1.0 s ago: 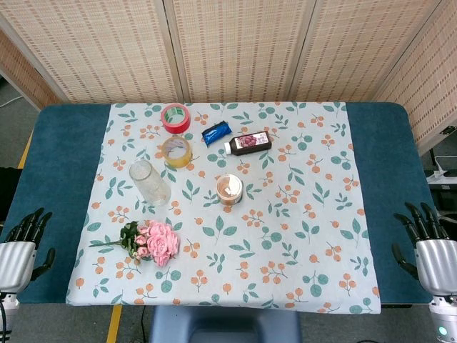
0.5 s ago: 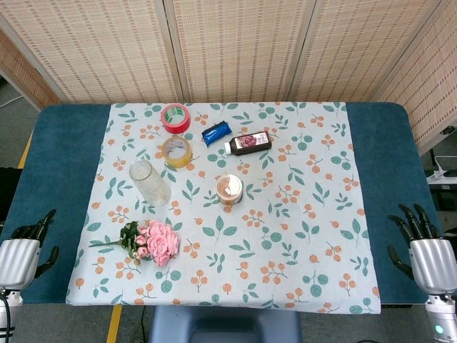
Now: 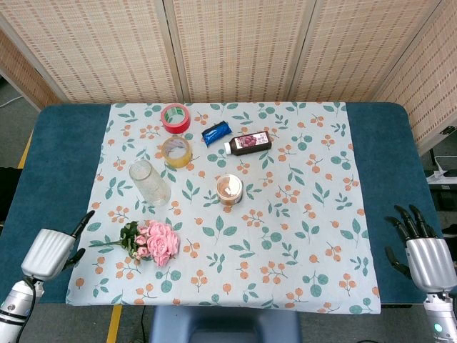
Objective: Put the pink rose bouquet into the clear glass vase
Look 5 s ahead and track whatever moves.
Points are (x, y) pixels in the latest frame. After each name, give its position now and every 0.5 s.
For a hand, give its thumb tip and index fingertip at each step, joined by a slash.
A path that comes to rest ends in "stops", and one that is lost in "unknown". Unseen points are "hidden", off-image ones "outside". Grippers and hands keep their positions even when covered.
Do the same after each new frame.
pink rose bouquet: (146, 242) (146, 242) (146, 242) (146, 241) (144, 240) (139, 242) (134, 222) (95, 170) (71, 134) (80, 126) (91, 127)
left robot hand: (84, 249)/(94, 211) (119, 263)/(136, 227) (142, 261)/(160, 228) (150, 256)/(166, 227) (145, 253)/(159, 220) (138, 251)/(148, 224) (128, 235)/(136, 203) (91, 191)/(88, 152) (72, 160)/(58, 117) (83, 153)/(68, 111) (95, 153)/(78, 113)
right robot hand: (387, 247)/(386, 218) (385, 248)/(382, 219) (384, 249)/(381, 220) (383, 250)/(380, 220) stops

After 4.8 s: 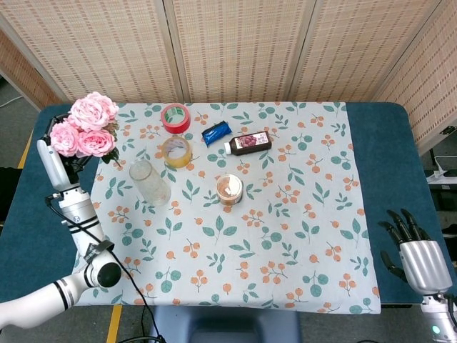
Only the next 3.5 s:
pink rose bouquet: (88, 129) (95, 124) (108, 130) (119, 139) (124, 150) (132, 155) (138, 151) (138, 152)
left robot hand: (93, 155)/(76, 115) (99, 151)/(81, 109) (112, 156)/(94, 116) (121, 161)/(105, 125) (126, 171)/(112, 136) (132, 173)/(109, 139) (130, 172)/(99, 136) (122, 179)/(96, 142)

